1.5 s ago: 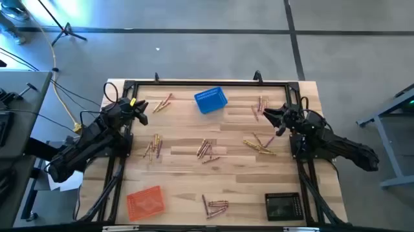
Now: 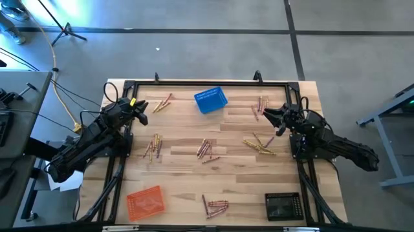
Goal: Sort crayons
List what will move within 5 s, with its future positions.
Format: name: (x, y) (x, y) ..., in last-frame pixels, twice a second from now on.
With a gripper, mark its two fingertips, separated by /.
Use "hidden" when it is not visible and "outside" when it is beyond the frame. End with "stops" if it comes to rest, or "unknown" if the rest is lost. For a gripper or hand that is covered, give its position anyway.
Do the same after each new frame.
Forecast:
robot's right gripper: (263, 113)/(264, 110) (263, 113)/(264, 110) (263, 113)/(264, 110) (263, 113)/(264, 110) (265, 109)/(266, 106) (276, 94)/(278, 94) (281, 91)/(283, 90) (278, 104)/(283, 104) (271, 110)/(275, 110) (267, 111)/(271, 111) (265, 112)/(269, 111)

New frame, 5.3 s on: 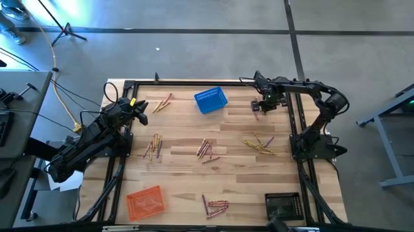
yellow crayon: (263, 107) hidden hidden hidden hidden (281, 204) stops
purple crayon: (259, 104) (252, 105) (250, 105) (250, 105) (250, 105) (250, 105) (250, 105) (250, 105) hidden hidden hidden
robot's right gripper: (267, 112)/(268, 112) (275, 112)/(276, 112) (272, 139)/(273, 139) (281, 187)/(282, 187) (291, 202)/(292, 202) (295, 212)/(297, 209) (269, 183)/(271, 180) (261, 146)/(263, 143) (250, 117)/(253, 116) stops

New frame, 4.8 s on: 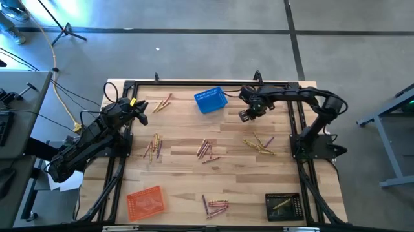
pink crayon: hidden hidden hidden (223, 97) (213, 96) (208, 98) stops
robot's right gripper: (252, 118)/(254, 116) (252, 120)/(253, 120) (245, 119)/(245, 119) (218, 96)/(218, 96) (216, 98)/(217, 98) (222, 93)/(225, 91) (262, 100)/(266, 98) (260, 110)/(264, 109) (255, 107)/(259, 106) (255, 105)/(259, 104) (259, 110)/(263, 108)

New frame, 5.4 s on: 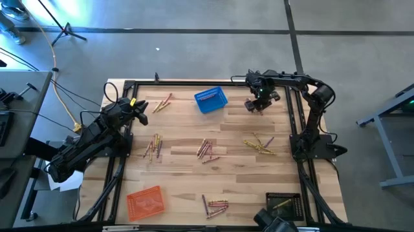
pink crayon: (259, 108) (259, 108) (254, 100) (249, 91) (248, 89) (248, 88) (228, 83) (221, 75) (218, 76) (216, 80) (215, 80)
robot's left gripper: (146, 102)/(148, 103) (146, 102)/(148, 103) (146, 102)/(148, 103) (144, 95)/(146, 96) (140, 86)/(141, 87) (141, 87)/(142, 87) (160, 88)/(161, 88) (181, 77)/(182, 78) (202, 81)/(202, 83) (212, 77)/(213, 80) (213, 76)/(214, 79)
robot's right gripper: (259, 112)/(262, 111) (259, 112)/(259, 112) (254, 101)/(254, 101) (251, 93)/(251, 93) (249, 92)/(249, 92) (249, 91)/(249, 91) (227, 86)/(228, 86) (221, 80)/(221, 80) (219, 80)/(219, 80) (216, 85)/(216, 85) (215, 85)/(215, 85)

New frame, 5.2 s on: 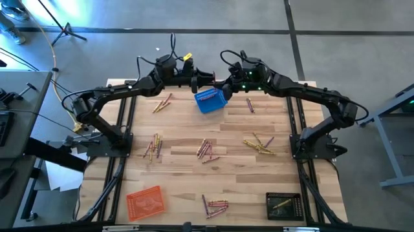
pink crayon: (215, 81) (214, 81) (197, 98) (174, 122) hidden hidden (213, 105) stops
robot's left gripper: (214, 77)/(215, 79) (215, 77)/(216, 80) (216, 81)/(216, 81) (180, 119)/(180, 119) (187, 114)/(187, 114) (209, 92)/(209, 93) (211, 87)/(213, 90) (207, 69)/(210, 71) (194, 54)/(198, 57) (191, 51)/(194, 54) (191, 51)/(194, 55)
robot's right gripper: (215, 85)/(215, 85) (214, 85)/(214, 84) (216, 87)/(218, 85) (240, 98)/(243, 95) (245, 99)/(248, 95) (248, 96)/(252, 92) (254, 95)/(259, 92) (248, 105)/(253, 103) (253, 104)/(257, 102) (252, 106)/(256, 105) (252, 107)/(255, 106)

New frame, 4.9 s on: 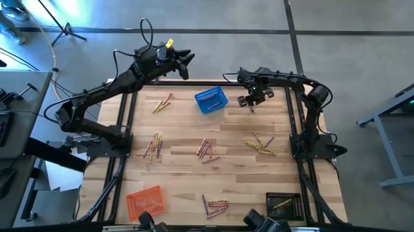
purple crayon: (250, 105) (248, 107) (246, 108) (245, 109) stops
robot's left gripper: (191, 51)/(194, 55) (191, 51)/(194, 55) (191, 51)/(194, 55) (191, 52)/(194, 56) (191, 53)/(194, 57) (191, 53)/(194, 57) (190, 56)/(194, 60) (190, 57)/(193, 61) (188, 58)/(191, 62) (184, 54)/(188, 58) (181, 56)/(184, 59)
robot's right gripper: (252, 107)/(255, 106) (252, 107)/(255, 106) (253, 107)/(253, 107) (253, 108)/(253, 108) (251, 100)/(251, 100) (253, 98)/(253, 98) (248, 105)/(249, 104) (242, 110)/(241, 105) (244, 111)/(248, 106) (239, 101)/(245, 101) (240, 109)/(246, 110)

